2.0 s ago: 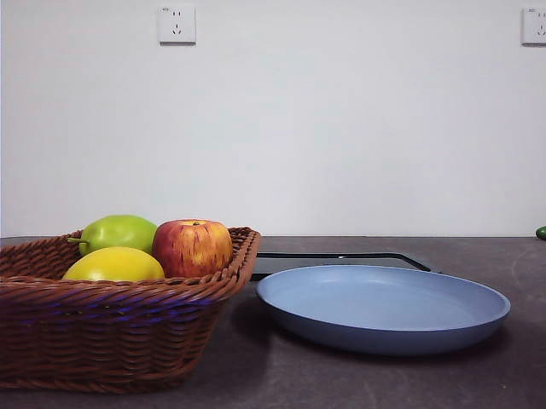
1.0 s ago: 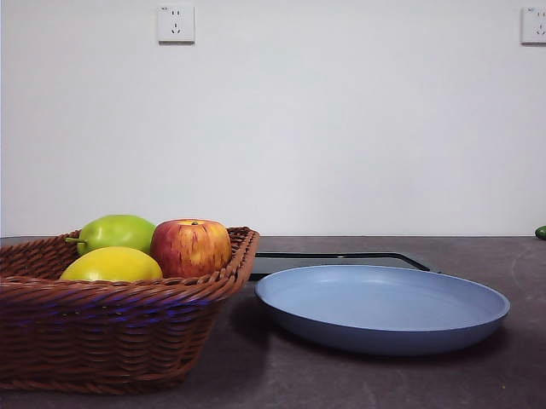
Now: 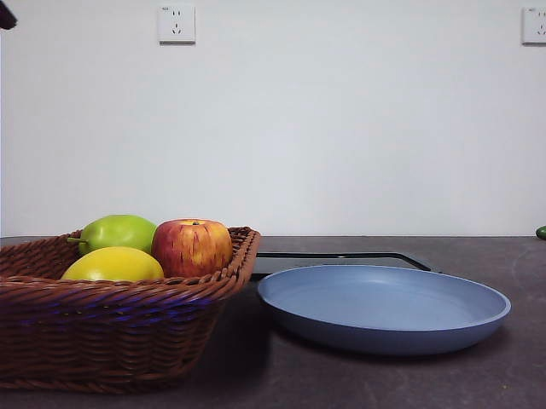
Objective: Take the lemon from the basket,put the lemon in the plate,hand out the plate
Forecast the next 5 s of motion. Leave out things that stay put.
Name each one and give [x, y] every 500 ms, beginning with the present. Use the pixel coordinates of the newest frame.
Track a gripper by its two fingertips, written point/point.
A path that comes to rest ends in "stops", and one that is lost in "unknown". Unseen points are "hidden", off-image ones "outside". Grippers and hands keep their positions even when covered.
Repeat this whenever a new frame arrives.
yellow lemon: [113, 284] [113, 284] [113, 284] [113, 284] [113, 284] [112, 284] [111, 281] [131, 230] [251, 17] [327, 110] [331, 147]
blue plate: [384, 308] [384, 308] [384, 308] [378, 303] [386, 224] [406, 170] [415, 158] [410, 158] [385, 170] [355, 171] [365, 182]
left gripper: [15, 24]/[44, 0] [15, 56]/[46, 5] [20, 65]/[60, 0] [10, 75]/[59, 5] [4, 120]/[74, 100] [51, 272]/[138, 271] [66, 290]/[162, 296] [94, 232]/[176, 247] [216, 18]/[297, 19] [294, 124]/[371, 114] [293, 152]/[372, 153]
right gripper: outside [500, 169]/[542, 195] [473, 282]/[517, 305] [468, 303]/[477, 308] [474, 217]/[483, 222] [495, 166]/[504, 172] [504, 155]/[513, 161] [498, 156]/[508, 162] [475, 172]/[485, 178] [451, 174]/[461, 180] [463, 181]/[472, 187]

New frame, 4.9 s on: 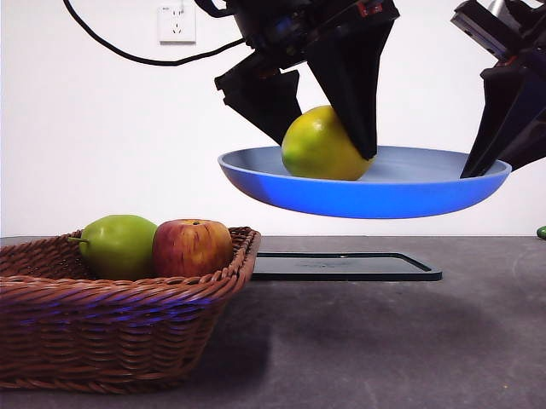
yellow lemon: [328, 146] [337, 152] [357, 183] [350, 232] [347, 243] stops
blue plate: [364, 181] [365, 184] [360, 200] [355, 239] [353, 253] stops
left gripper: [293, 153]/[370, 158] [293, 147]/[375, 138] outside outside outside outside outside outside outside outside outside
right gripper: [463, 180]/[473, 186] [461, 184]/[470, 190] [436, 196]/[443, 203] [416, 237]/[422, 244] [402, 246]/[426, 261] [426, 130]/[448, 141] outside outside outside outside outside

